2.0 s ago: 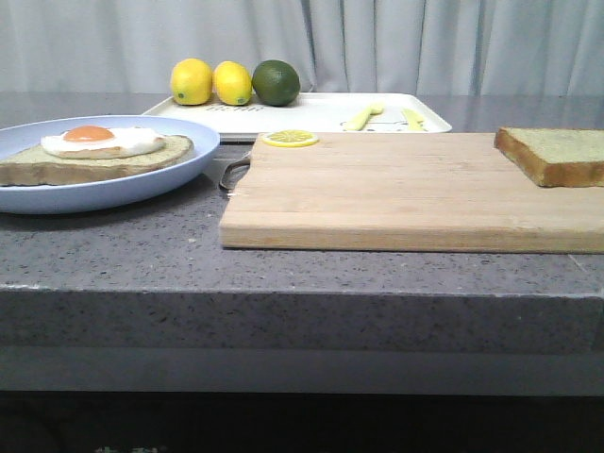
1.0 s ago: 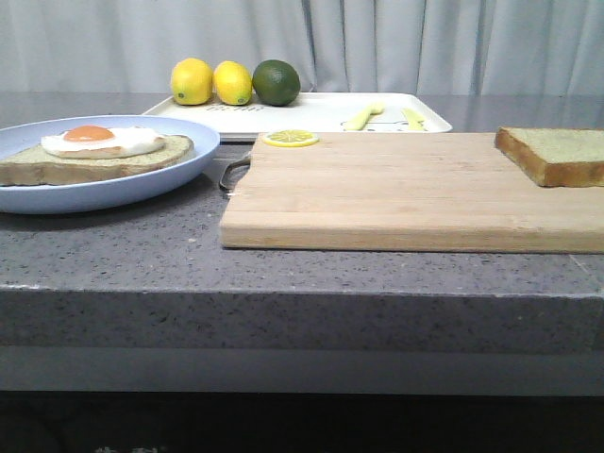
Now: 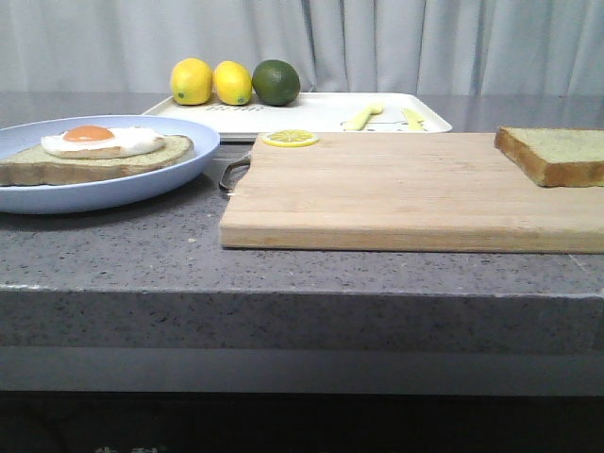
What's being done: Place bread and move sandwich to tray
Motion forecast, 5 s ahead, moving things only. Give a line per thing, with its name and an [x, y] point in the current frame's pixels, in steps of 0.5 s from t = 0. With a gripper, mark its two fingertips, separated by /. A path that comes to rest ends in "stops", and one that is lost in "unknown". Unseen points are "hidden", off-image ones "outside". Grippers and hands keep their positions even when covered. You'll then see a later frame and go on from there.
plain bread slice: [576, 157] [576, 157] [576, 157] [576, 157] [576, 157] [576, 157] [573, 156] [570, 138] [495, 70] [277, 10] [101, 31]

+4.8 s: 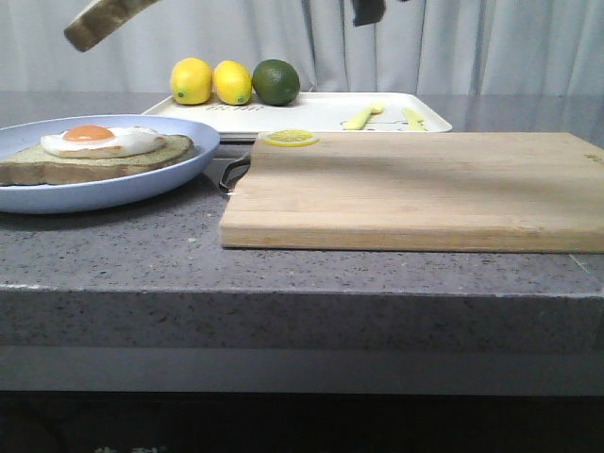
plain bread slice: [126, 4] [68, 66] [81, 105] [94, 116] stops
right gripper: outside [107, 24]/[132, 48] [111, 62]/[138, 94] [139, 33]/[187, 79] outside outside outside outside outside outside outside

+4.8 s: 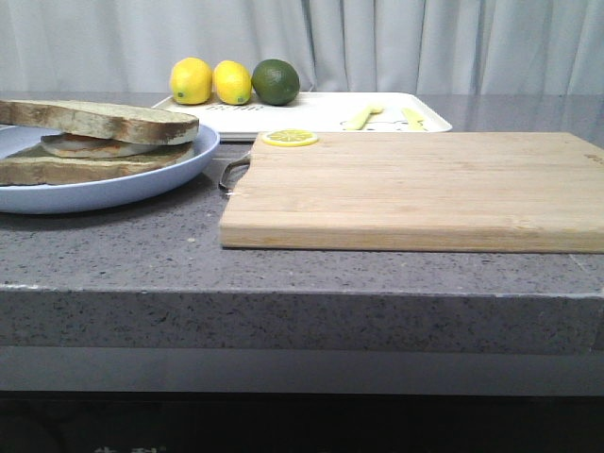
plain bread slice: [94, 121] [97, 120] [109, 108] [167, 32] [226, 25] [240, 57] [243, 70] [248, 75] [253, 80] stops
light blue plate: [85, 164] [88, 163] [98, 151] [149, 73] [212, 64] [229, 92] [231, 102] [233, 106] stops
bread slice with fried egg: [94, 158] [97, 157] [108, 144] [162, 67] [222, 57] [237, 87] [238, 97] [240, 100] stops
left gripper: outside outside outside [69, 33]/[59, 44] [128, 49]/[119, 59] [151, 82]/[144, 91] outside outside outside outside outside

